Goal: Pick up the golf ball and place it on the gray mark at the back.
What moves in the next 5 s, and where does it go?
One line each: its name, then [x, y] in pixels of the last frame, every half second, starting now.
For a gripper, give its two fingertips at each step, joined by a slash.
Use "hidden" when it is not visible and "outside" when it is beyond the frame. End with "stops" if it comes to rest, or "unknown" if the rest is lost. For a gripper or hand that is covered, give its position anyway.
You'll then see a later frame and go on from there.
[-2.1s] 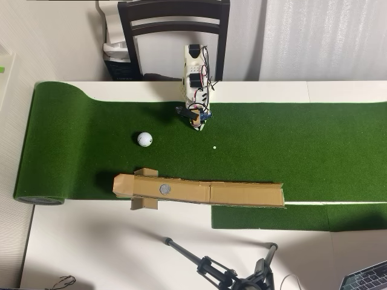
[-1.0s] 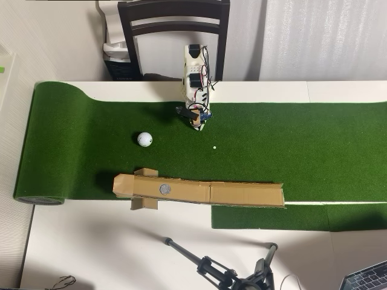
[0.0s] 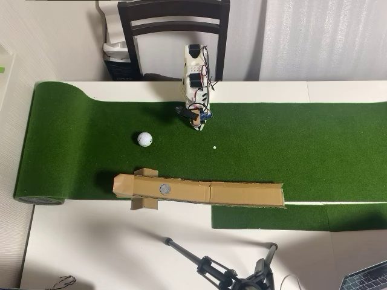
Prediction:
gripper: [197, 134]/[197, 134] [197, 134]/[197, 134] [197, 134]/[197, 134] [197, 134]/[197, 134] [193, 132]/[195, 127] [186, 134]/[186, 124] [181, 142]/[180, 128] [159, 132]/[160, 118] [142, 129]/[148, 114] [146, 139]/[151, 123] [153, 138]/[158, 119]

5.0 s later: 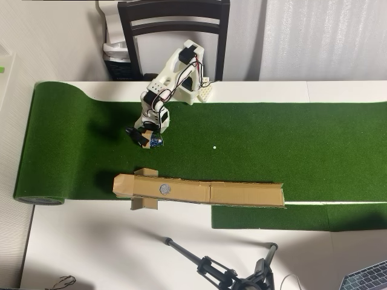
gripper: [153, 138]/[158, 119] [148, 139]/[153, 121] [145, 144]/[151, 126] [144, 144]/[151, 126] [147, 145]/[154, 126] [149, 145]/[156, 127] [149, 148]/[156, 130] [150, 151]/[156, 133] [145, 148]/[153, 130] [151, 144]/[159, 126] [149, 145]/[158, 127]

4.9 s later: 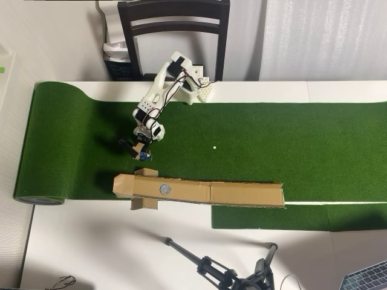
white golf ball: hidden hidden hidden hidden hidden hidden [158, 175] [163, 181] [168, 185] stops
gripper: [151, 145]/[158, 127] [147, 148]/[155, 132] [146, 149]/[152, 138] [146, 151]/[151, 140] [149, 165]/[153, 155] [150, 172]/[154, 163] [157, 182]/[160, 175] [167, 193]/[169, 185] [173, 195]/[175, 187] stops

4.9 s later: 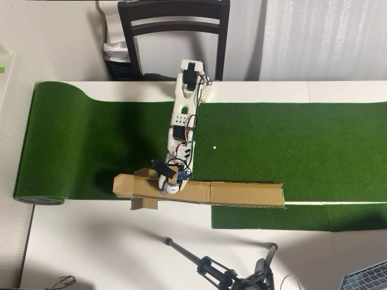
white golf ball: [171, 185] [171, 185] [235, 190] [299, 195] [350, 198] hidden hidden hidden hidden hidden hidden
gripper: [174, 196]/[176, 187] [174, 196]/[177, 187] [174, 196]/[177, 186] [174, 197]/[175, 185] [174, 196]/[174, 182] [173, 184]/[174, 167] [179, 139]/[180, 124] [186, 106]/[185, 101] [186, 116]/[188, 111] [190, 136]/[192, 125] [193, 136]/[195, 125]

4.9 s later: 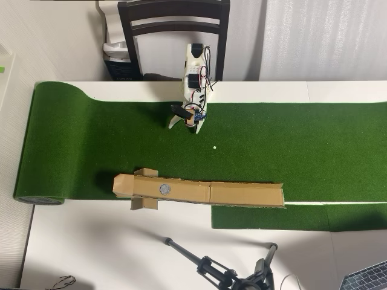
gripper: [193, 136]/[195, 124] [194, 138]/[195, 134] stops

